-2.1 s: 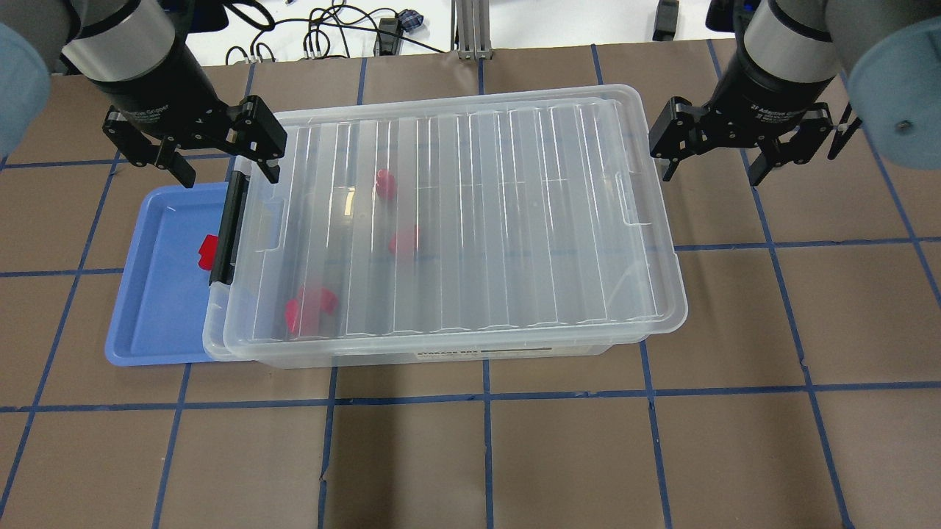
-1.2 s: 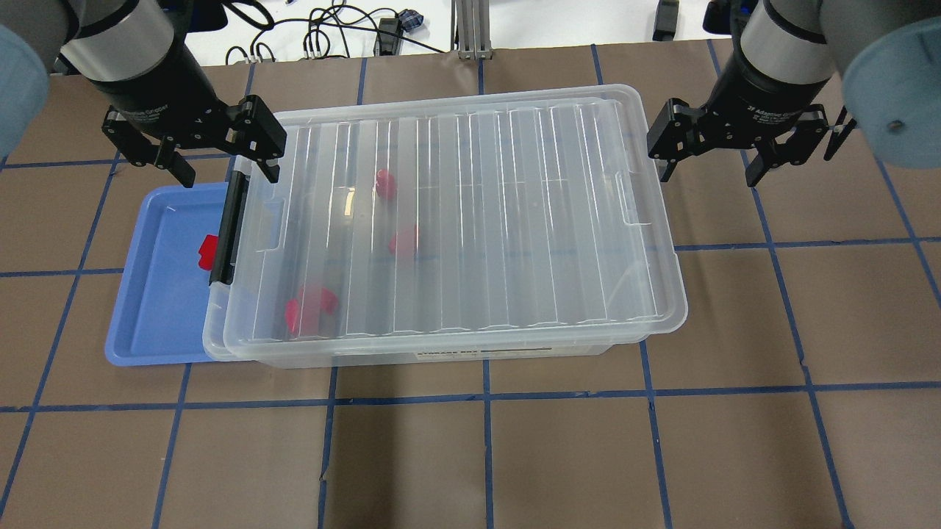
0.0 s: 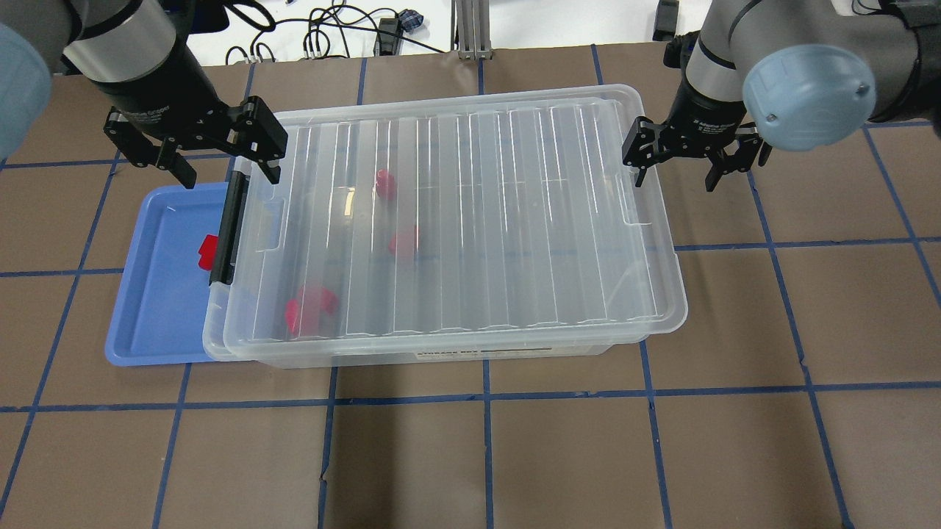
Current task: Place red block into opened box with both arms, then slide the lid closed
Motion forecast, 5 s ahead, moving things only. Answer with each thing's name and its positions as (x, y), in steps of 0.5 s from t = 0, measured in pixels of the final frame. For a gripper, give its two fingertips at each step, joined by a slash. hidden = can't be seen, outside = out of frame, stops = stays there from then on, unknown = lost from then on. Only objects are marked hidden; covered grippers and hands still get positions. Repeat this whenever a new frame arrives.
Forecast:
clear plastic lid: (448, 217) (448, 217) (451, 217) (486, 216) (527, 212) (569, 208) (598, 207) stops
red block: (210, 253) (210, 253) (210, 253) (210, 253) (210, 253) (210, 253) (210, 253) (210, 253) (209, 247) (207, 240) (204, 217)
robot's left gripper: (197, 182)/(274, 177) (209, 182)/(285, 178) (189, 189)/(263, 183) (120, 203)/(185, 191) (133, 196)/(183, 193) (150, 221)/(193, 222) (167, 245)/(206, 248) (184, 258)/(225, 262) (194, 254)/(230, 259) (208, 251)/(227, 254) (190, 219)/(207, 222)
robot's right gripper: (641, 181)/(706, 186) (644, 189)/(709, 192) (649, 193)/(714, 195) (679, 188)/(745, 190) (719, 181)/(786, 183) (764, 179)/(832, 176) (795, 179)/(864, 173) (802, 179)/(871, 172) (808, 155)/(880, 149) (789, 125)/(866, 122) (752, 115)/(831, 111)

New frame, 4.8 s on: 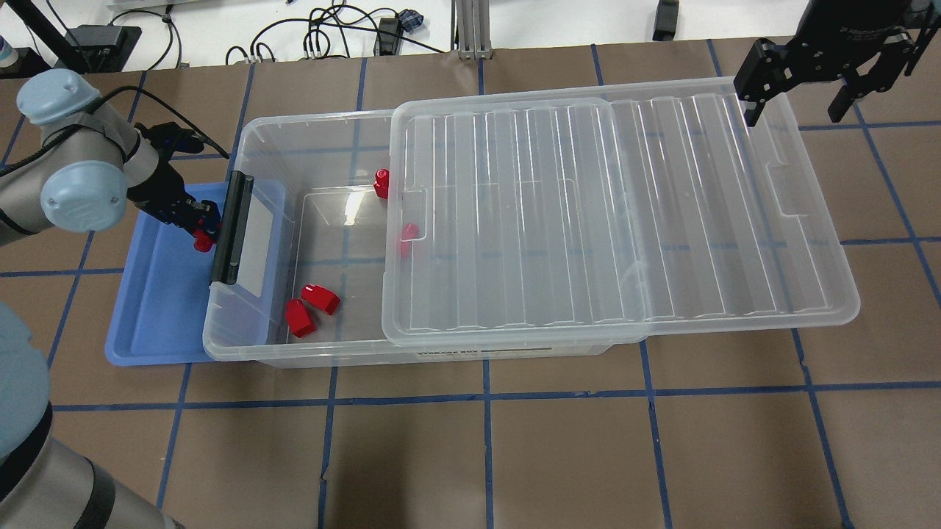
red block: (206, 235) (202, 183) (262, 173) (314, 199) (322, 229) (329, 250) (332, 260) stops
robot's left gripper: (200, 233)/(216, 236) (170, 185)/(188, 186) (266, 166)/(289, 166) (315, 200)/(336, 199) (315, 234)/(335, 233) (320, 251)/(340, 250) (297, 222)/(349, 219) (264, 178)/(325, 174) (216, 149)/(289, 146) (201, 140)/(278, 142) (209, 172)/(282, 174)
robot's right gripper: (753, 120)/(831, 116) (759, 114)/(838, 111) (771, 105)/(854, 101) (775, 102)/(859, 99) (783, 107)/(867, 105) (786, 109)/(870, 108) (787, 109)/(871, 107) (787, 110)/(871, 108) (813, 115)/(896, 117) (839, 139)/(917, 147) (862, 156)/(938, 163)

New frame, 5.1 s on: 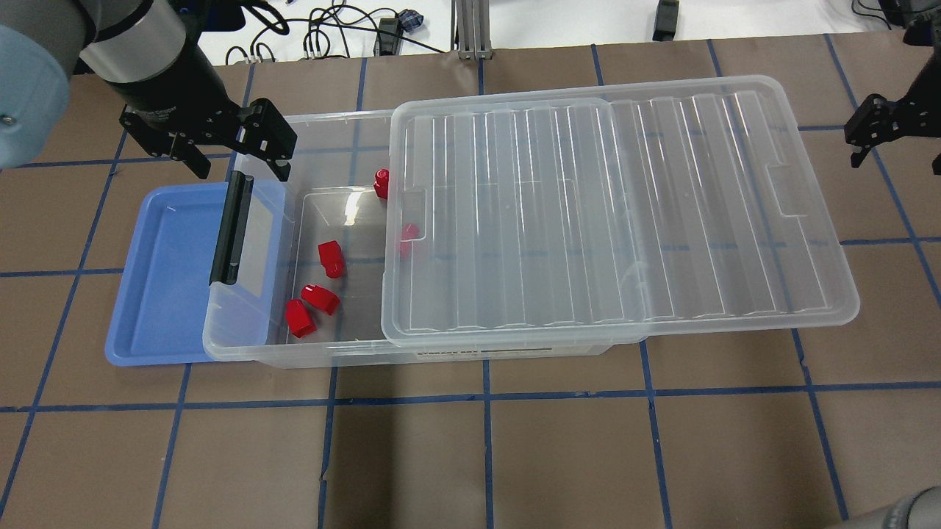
clear plastic lid: (604, 207) (604, 207) (594, 208) (562, 210) (516, 213) (475, 215) (449, 216) stops
robot's right gripper: (858, 161)/(933, 168) (839, 182)/(911, 188) (819, 187)/(890, 191) (783, 185)/(853, 187) (727, 183)/(795, 186) (680, 184)/(746, 189) (662, 187)/(727, 192) (666, 174)/(731, 180) (695, 141)/(767, 150) (686, 158)/(764, 166) (656, 173)/(734, 176)

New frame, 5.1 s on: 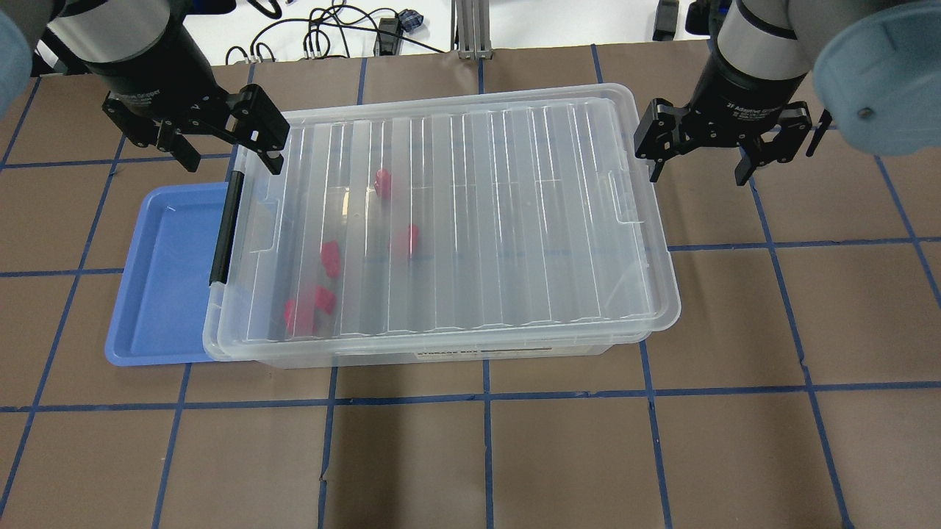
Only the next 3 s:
robot's right gripper: (655, 176)/(734, 180) (663, 189)/(744, 193) stops

